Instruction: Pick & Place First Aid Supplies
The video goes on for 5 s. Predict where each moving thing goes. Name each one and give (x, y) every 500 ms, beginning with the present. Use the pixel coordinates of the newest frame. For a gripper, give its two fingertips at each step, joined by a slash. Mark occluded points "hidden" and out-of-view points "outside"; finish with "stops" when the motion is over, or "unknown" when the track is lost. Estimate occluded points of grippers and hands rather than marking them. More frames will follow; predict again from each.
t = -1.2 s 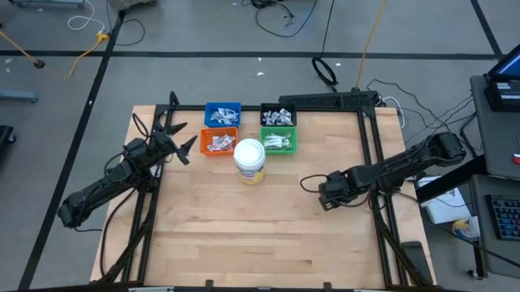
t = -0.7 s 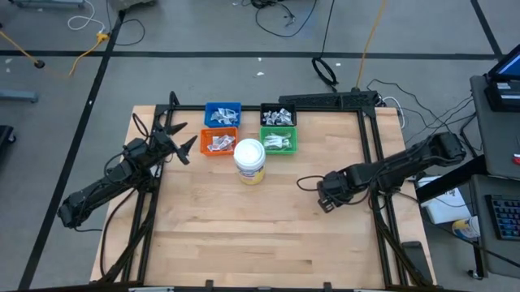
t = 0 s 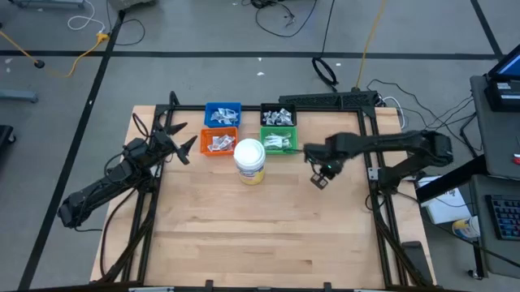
robot's right gripper: (328, 173)/(328, 173) (302, 141)/(302, 140) (287, 119)/(287, 118) (280, 113)/(280, 111) (277, 110)/(279, 103) (286, 114)/(290, 101) (307, 137)/(315, 121) (319, 150)/(327, 137) (322, 151)/(330, 137) (326, 148)/(334, 133) (331, 145)/(339, 130)

